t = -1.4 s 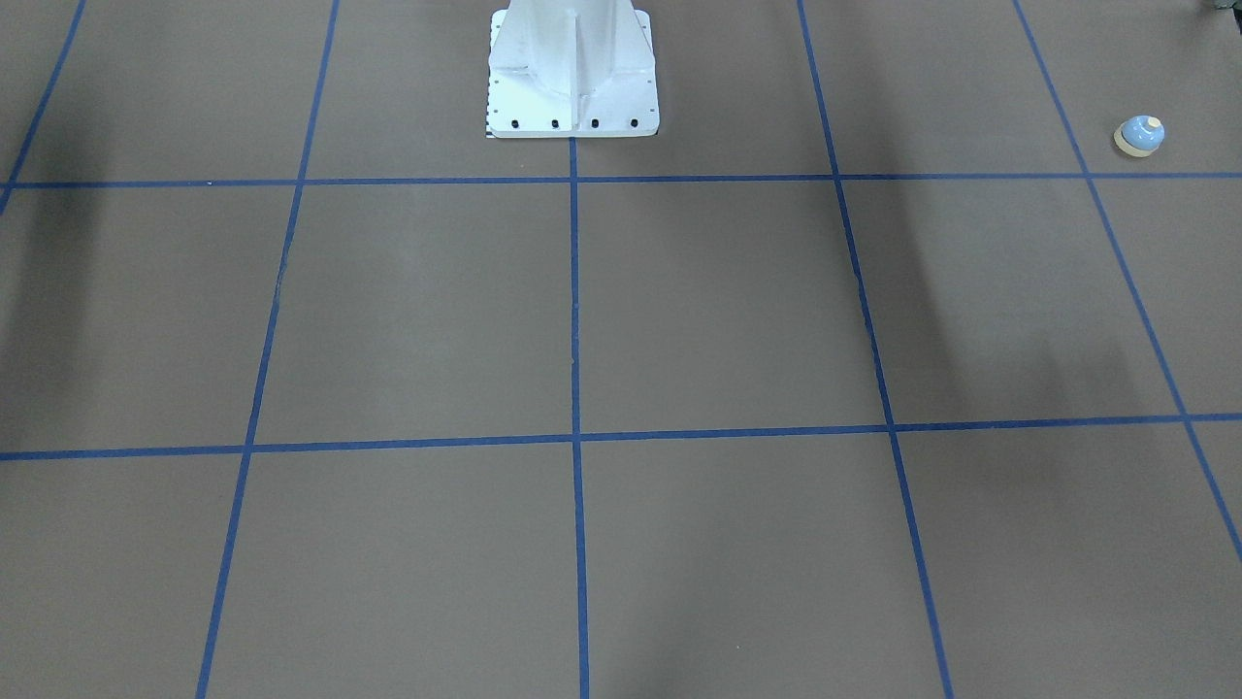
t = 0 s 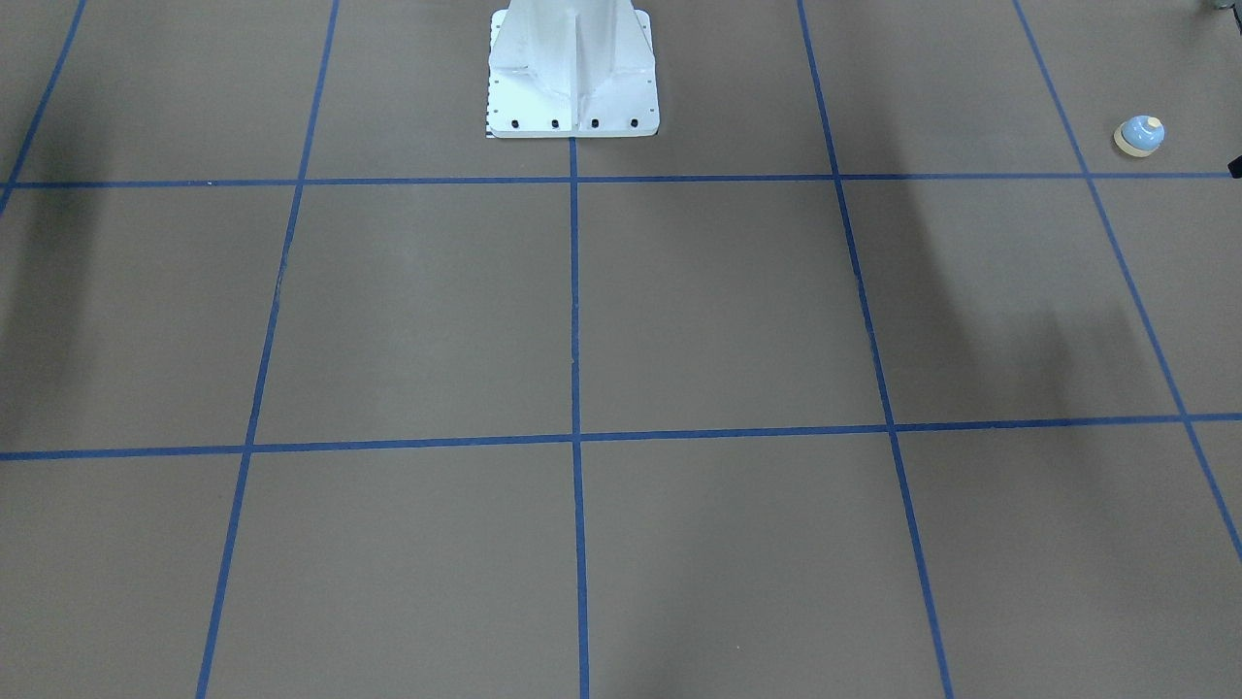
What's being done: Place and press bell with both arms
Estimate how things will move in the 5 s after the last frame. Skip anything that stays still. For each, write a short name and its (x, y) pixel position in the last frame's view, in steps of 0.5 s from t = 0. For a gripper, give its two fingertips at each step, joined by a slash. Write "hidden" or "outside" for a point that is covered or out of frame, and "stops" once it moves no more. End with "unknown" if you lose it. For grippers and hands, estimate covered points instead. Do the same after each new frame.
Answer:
robot's left gripper: outside/(1237, 173) (1227, 185)/(1167, 184) (1218, 165)/(1160, 167) (1209, 145)/(1155, 151) (1206, 140)/(1157, 145) (1195, 138)/(1149, 142) (1180, 136)/(1136, 139) (1175, 132)/(1131, 135) (1172, 130)/(1127, 133) stops

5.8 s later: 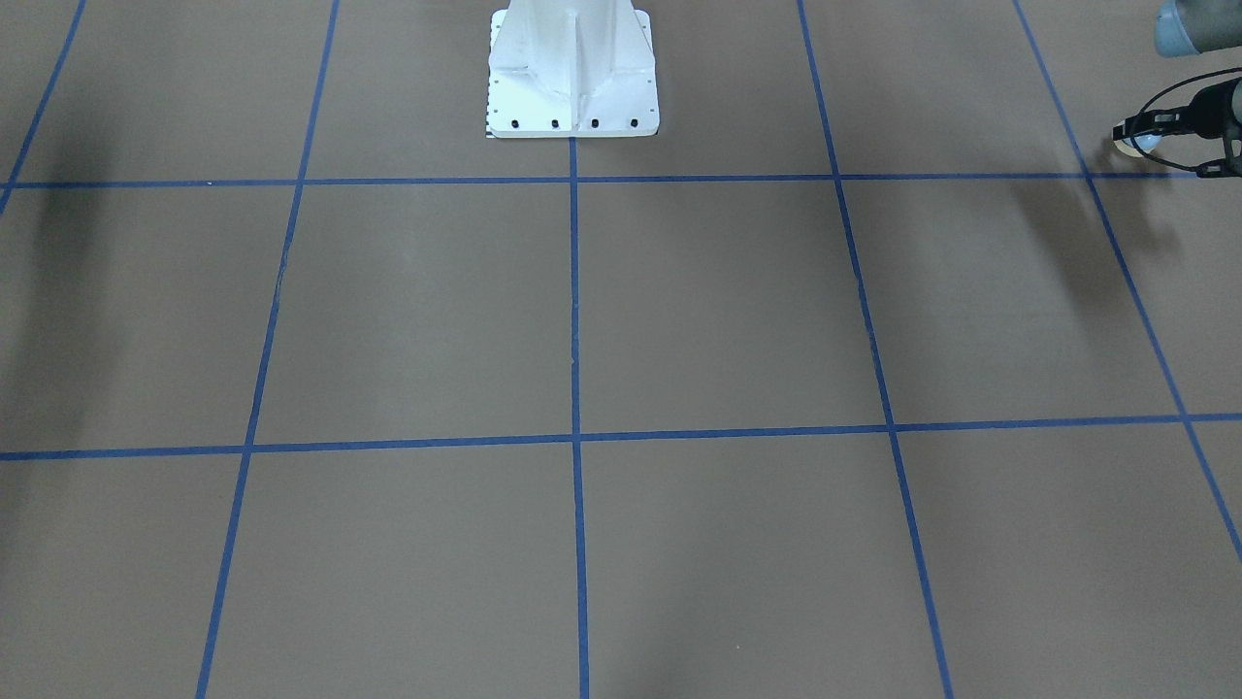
small blue bell: (1139, 136) (1062, 176) (985, 216) (908, 256) hidden hidden hidden hidden hidden hidden (578, 355)
robot's left gripper: (1151, 134)/(1119, 134) (1136, 151)/(1103, 149) (1092, 196)/(1054, 192) (943, 248)/(897, 243) (748, 287)/(698, 289) (641, 321)/(592, 322) (611, 340)/(564, 340) (605, 344)/(558, 345) (603, 346)/(556, 346) (610, 346)/(546, 346) (605, 337)/(534, 336)

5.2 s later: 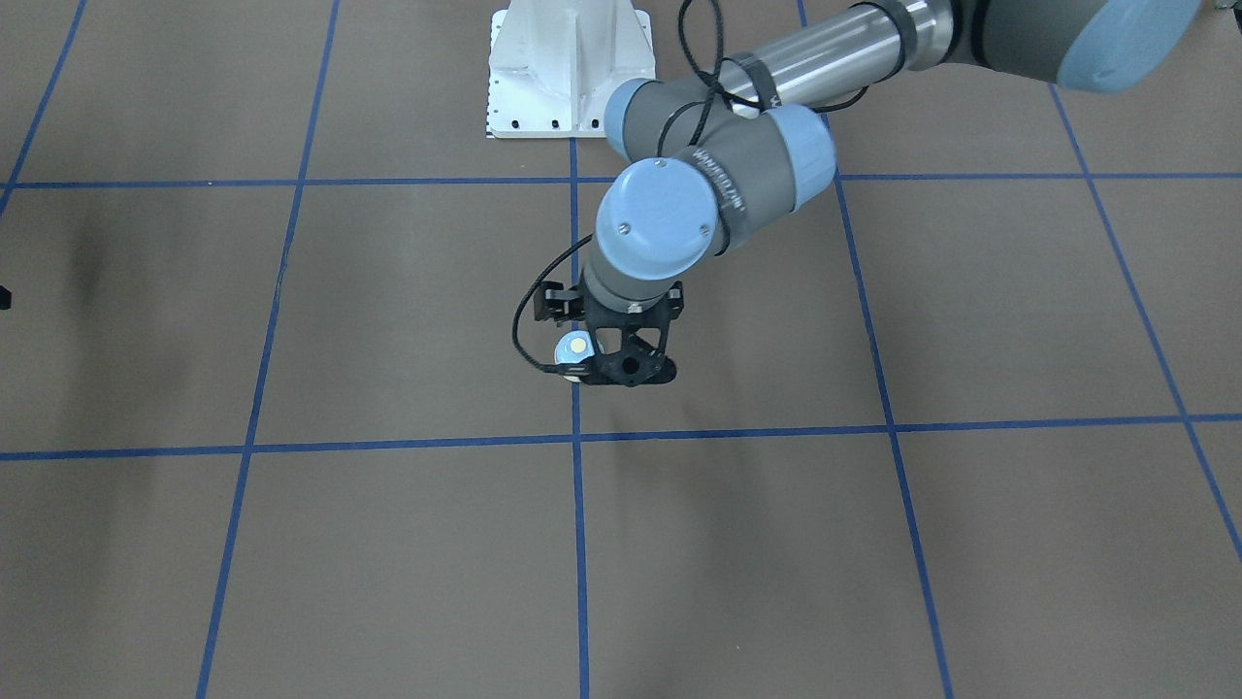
robot's left gripper: (638, 318)/(564, 317) (838, 276)/(767, 269) (998, 266)/(925, 253) (1058, 262)/(985, 248) (1069, 260)/(996, 248) stops
robot's right gripper: (5, 304)/outside (202, 326)/(120, 341) (444, 306)/(380, 305) (535, 277)/(533, 277) (594, 300)/(594, 300) (598, 318)/(598, 318) (592, 325)/(592, 325) (581, 338)/(581, 338) (574, 346)/(574, 346) (575, 348)/(575, 348) (521, 327)/(521, 327)

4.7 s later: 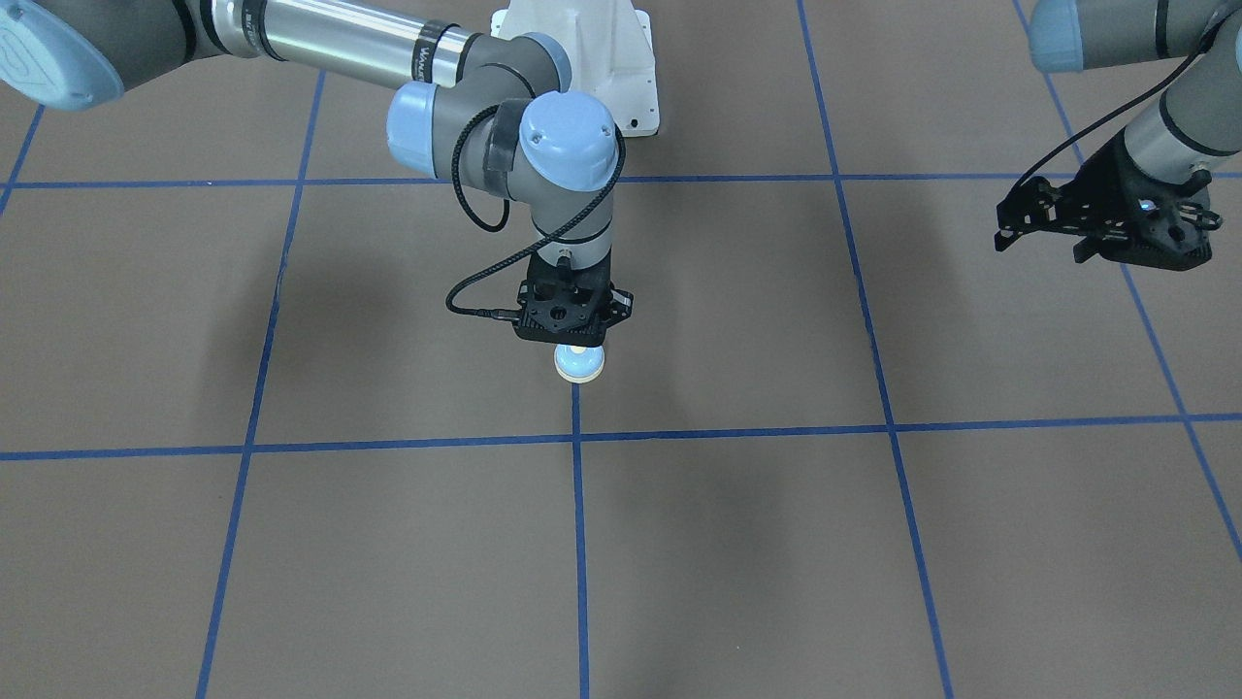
metal reacher tool: hidden hidden hidden hidden hidden hidden hidden hidden (898, 103) (809, 122) (645, 158)
robot's left gripper: (1073, 256)/(999, 245) (1079, 256)/(1004, 244) (1170, 248)/(1092, 229) outside/(1211, 200) outside/(1238, 191) outside/(1235, 180) outside/(1232, 173) outside stops
robot's right gripper: (576, 345)/(576, 345) (465, 317)/(465, 317) (229, 293)/(193, 294) outside outside outside outside outside stops

